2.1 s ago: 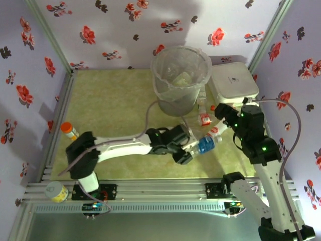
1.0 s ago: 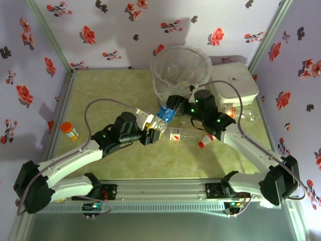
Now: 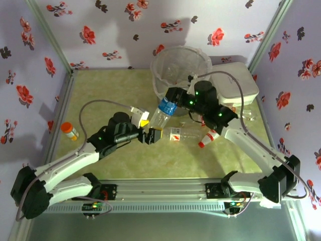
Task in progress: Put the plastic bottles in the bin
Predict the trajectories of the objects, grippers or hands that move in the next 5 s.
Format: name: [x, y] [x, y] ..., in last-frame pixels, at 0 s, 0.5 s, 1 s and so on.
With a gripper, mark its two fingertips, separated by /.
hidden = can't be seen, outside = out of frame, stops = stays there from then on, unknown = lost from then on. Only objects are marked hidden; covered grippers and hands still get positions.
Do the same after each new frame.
blue-label clear bottle: [165, 111] [170, 95] [175, 78] [172, 80] [174, 81] stops
white bottle with red cap: [216, 132] [216, 132] [216, 132] [216, 132] [216, 132] [216, 132] [216, 132] [216, 132] [216, 134] [217, 135] [221, 140]
robot's left gripper: [149, 121]/[162, 130] [142, 122]/[155, 130] [139, 125]/[153, 131] [139, 127]/[153, 132] [141, 129]/[156, 135] [153, 129]/[167, 138] [159, 128]/[173, 139] [164, 131]/[175, 145] [166, 132]/[176, 144] [166, 132]/[176, 146] [169, 133]/[179, 146]
robot's right gripper: [167, 92]/[173, 94] [192, 41]/[200, 44] [188, 49]/[195, 52] [171, 65]/[178, 68] [177, 58]/[190, 61] [188, 59]/[194, 60] [186, 65]/[194, 67] [209, 84]/[221, 88] [205, 101]/[216, 106] stops

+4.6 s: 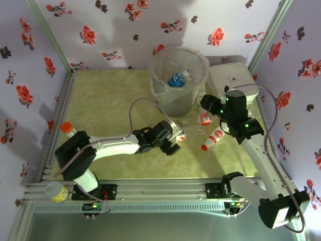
blue-label clear bottle: [175, 82] [175, 82] [175, 82] [176, 83] [177, 85] [179, 86] stops
white-capped clear bottle with red and white label: [184, 134] [183, 131] [182, 129] [181, 130] [180, 138] [179, 146] [178, 148] [179, 144] [180, 141] [189, 93] [189, 61]
white bottle with red cap: [217, 136] [222, 141] [226, 147] [229, 150] [229, 149] [229, 149] stops
robot's left gripper: [166, 131]/[177, 145] [169, 135]/[178, 146] [167, 136]/[173, 143] [163, 130]/[170, 137] [162, 132]/[169, 139] [165, 138]/[177, 152] [171, 148]/[181, 163] [169, 147]/[179, 161] [166, 139]/[177, 154] [137, 117]/[155, 126] [129, 125]/[147, 129]
robot's right gripper: [205, 99]/[215, 104] [206, 102]/[216, 108] [203, 107]/[213, 113] [199, 108]/[209, 115] [192, 122]/[201, 131] [186, 133]/[197, 141] [190, 135]/[201, 144] [184, 139]/[193, 147] [185, 134]/[192, 140] [200, 76]/[209, 80] [193, 43]/[204, 44]

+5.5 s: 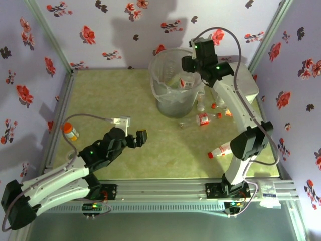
blue-label clear bottle: hidden hidden [174, 102] [173, 108] [172, 110] stops
white-capped clear bottle with red and white label: [188, 79] [180, 83] [171, 89] [167, 97] [167, 99] [161, 99] [161, 98] stops
white bottle with red cap: [229, 147] [229, 147] [229, 147] [229, 147] [229, 147] [229, 147] [229, 147] [229, 147] [228, 146] [228, 138] [229, 119]
red-label clear bottle with red cap: [200, 119] [200, 120] [200, 123] [203, 127] stops
bin with clear plastic liner: [178, 82] [175, 82] [168, 92] [166, 100] stops
pale yellow bottle: [174, 83] [169, 81] [153, 91] [148, 99] [147, 102] stops
robot's left gripper: [127, 127]/[144, 130] [127, 127]/[145, 130] [126, 127]/[144, 129] [117, 112]/[135, 111] [119, 114]/[136, 113] [121, 114]/[138, 113] [121, 114]/[139, 114] [123, 113]/[141, 115] [124, 113]/[142, 115] stops
robot's right gripper: [186, 62]/[196, 61] [179, 68]/[188, 67] [171, 70]/[179, 70] [161, 83]/[175, 84] [173, 73]/[182, 72] [157, 77]/[163, 76] [170, 73]/[185, 71] [235, 117]/[251, 128] [233, 136]/[245, 150] [230, 135]/[236, 142] [238, 107]/[242, 114]

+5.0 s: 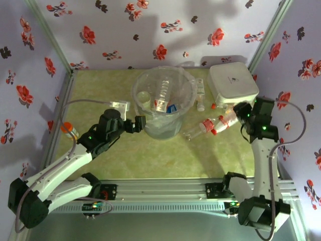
white bottle with red cap: [229, 119] [209, 111] [187, 102] [170, 96] [172, 102] [173, 107] [172, 108] stops
robot's right gripper: [238, 108]/[242, 115] [198, 61]/[205, 65] [174, 76]/[182, 78] [163, 85]/[175, 88] [164, 74]/[184, 76] [177, 83]/[183, 83] [169, 100]/[172, 99] [207, 78]/[220, 81] [220, 107]/[232, 119] [214, 114]/[223, 125] [215, 116]/[218, 121]

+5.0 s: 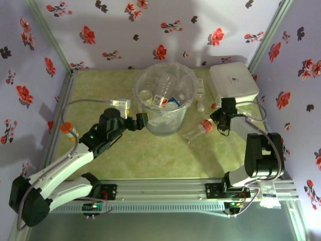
red-label clear bottle with red cap: [202, 129] [202, 130] [203, 131] [203, 133] [214, 110] [208, 94] [194, 80] [185, 78] [179, 96] [176, 106] [176, 109]
robot's left gripper: [129, 111]/[146, 113] [129, 111]/[146, 113] [128, 111]/[145, 113] [127, 108]/[144, 111] [121, 100]/[139, 101] [123, 98]/[138, 94] [125, 102]/[139, 97] stops
robot's right gripper: [214, 117]/[218, 122] [220, 103]/[224, 109] [213, 115]/[221, 124] [214, 118]/[217, 121] [224, 96]/[228, 99] [231, 52]/[237, 54] [195, 48]/[201, 47] [186, 41]/[192, 40] [178, 72]/[184, 71] [173, 87]/[180, 85] [182, 72]/[194, 70]

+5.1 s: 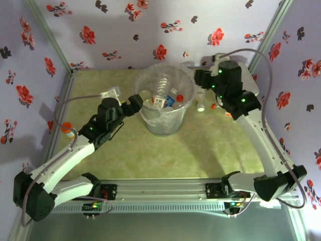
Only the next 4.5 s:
orange-label clear bottle: [234, 112] [234, 112] [234, 112] [233, 112] [234, 114] [230, 109] [213, 97] [190, 82] [178, 89] [175, 93]
robot's right gripper: [198, 72]/[210, 73] [231, 106]/[239, 115] [247, 106]/[251, 120] [249, 111]/[249, 125] [249, 115]/[249, 123] [244, 101]/[247, 109] [242, 80]/[249, 87] [200, 60]/[210, 63] [178, 72]/[193, 76] [200, 60]/[214, 64]

